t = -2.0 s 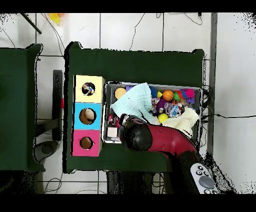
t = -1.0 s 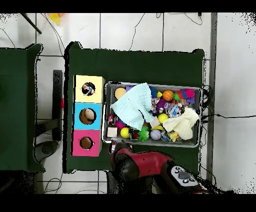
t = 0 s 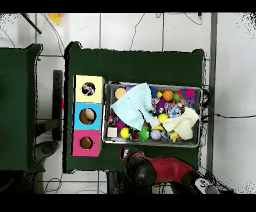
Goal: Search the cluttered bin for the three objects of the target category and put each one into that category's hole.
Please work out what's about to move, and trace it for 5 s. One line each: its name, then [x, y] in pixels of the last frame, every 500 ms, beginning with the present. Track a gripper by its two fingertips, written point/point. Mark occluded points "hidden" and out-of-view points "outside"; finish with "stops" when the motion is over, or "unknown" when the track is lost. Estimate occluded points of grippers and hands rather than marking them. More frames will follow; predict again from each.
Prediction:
gripper: [126, 146]/[133, 147] [125, 146]/[133, 146] [123, 142]/[130, 142] [127, 136]/[135, 136] [140, 132]/[148, 133] [152, 119]/[159, 121] [157, 103]/[164, 106] [161, 94]/[168, 97] [165, 93]/[172, 96] [173, 93]/[180, 95] [177, 94]/[184, 97]

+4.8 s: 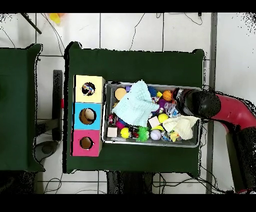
gripper: [176, 93]/[184, 96] [174, 99]/[181, 102] [166, 107]/[173, 109] [162, 109]/[168, 111] [163, 110]/[169, 112] [164, 109]/[171, 111] [168, 105]/[175, 107] [167, 105]/[174, 107] [168, 106]/[175, 109] [172, 108]/[179, 110] [167, 107]/[174, 109]

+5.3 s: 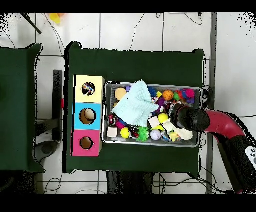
gripper: [168, 106]/[174, 108] [167, 105]/[174, 107] [167, 103]/[173, 105] [172, 105]/[172, 105] [171, 105]/[171, 105] [171, 105]/[172, 105] [171, 105]/[172, 105] [171, 104]/[172, 104] [172, 104]/[173, 104] [172, 102]/[174, 103] [167, 101]/[174, 102]

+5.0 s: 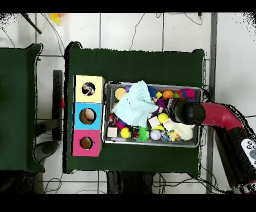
gripper: [167, 101]/[174, 102] [163, 102]/[170, 103] [160, 100]/[167, 101] [162, 100]/[162, 100] [160, 99]/[160, 99] [156, 98]/[163, 100] [157, 99]/[164, 100] [161, 103]/[168, 104] [162, 102]/[170, 104] [162, 104]/[169, 106] [161, 107]/[168, 109]

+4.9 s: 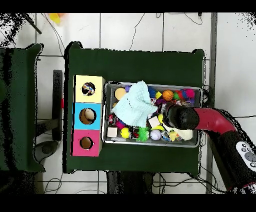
gripper: [161, 106]/[168, 107] [163, 109]/[169, 112] [164, 108]/[170, 110] [165, 105]/[172, 107] [166, 104]/[173, 106] [166, 99]/[173, 100] [166, 96]/[173, 96] [166, 95]/[173, 94] [166, 96]/[173, 94] [168, 97]/[175, 96] [169, 97]/[176, 95]

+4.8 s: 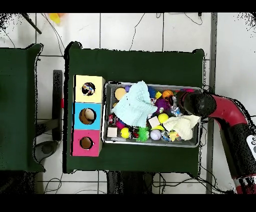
blue and silver wrapper: [176, 112] [176, 112] [176, 112] [176, 112] [175, 113] [173, 113] [172, 114] [171, 115] [171, 115] [172, 115] [173, 115]
gripper: [169, 97]/[176, 95] [169, 97]/[176, 95] [169, 97]/[176, 95] [170, 100]/[177, 98] [168, 102]/[175, 100] [165, 102]/[171, 101] [168, 101]/[168, 101] [167, 101]/[167, 101] [164, 102]/[170, 100] [165, 102]/[172, 100] [170, 102]/[176, 100]

